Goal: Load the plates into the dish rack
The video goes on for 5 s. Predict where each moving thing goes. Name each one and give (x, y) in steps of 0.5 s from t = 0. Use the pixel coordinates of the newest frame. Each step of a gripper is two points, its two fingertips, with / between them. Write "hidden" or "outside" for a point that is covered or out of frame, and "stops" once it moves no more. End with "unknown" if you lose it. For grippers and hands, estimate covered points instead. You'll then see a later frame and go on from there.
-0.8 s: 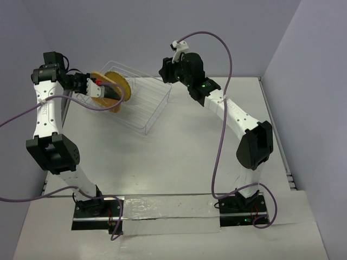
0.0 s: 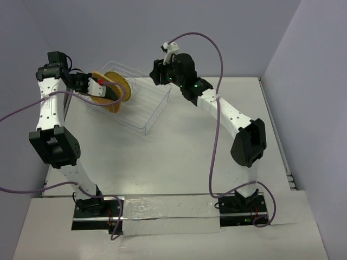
black floral square plate: (104, 93) (104, 94) (104, 94) (104, 96) (104, 99) (104, 101) stops
robot's left gripper: (96, 83)/(95, 84) (96, 84)/(96, 85) (97, 85)/(97, 86) (99, 87)/(99, 88) (98, 90)/(98, 91) (101, 93)/(101, 94) (102, 93)/(102, 94) (103, 98)/(103, 99) (105, 98)/(105, 101) (108, 83)/(106, 95) (94, 34)/(109, 57)
robot's right gripper: (149, 75)/(158, 71) (146, 98)/(160, 97) (151, 107)/(160, 107) (161, 104)/(163, 104) (166, 101)/(167, 101) (164, 100)/(168, 100) (159, 98)/(172, 98) (159, 89)/(175, 89) (162, 87)/(177, 87) (163, 86)/(179, 86) (184, 90)/(202, 93)

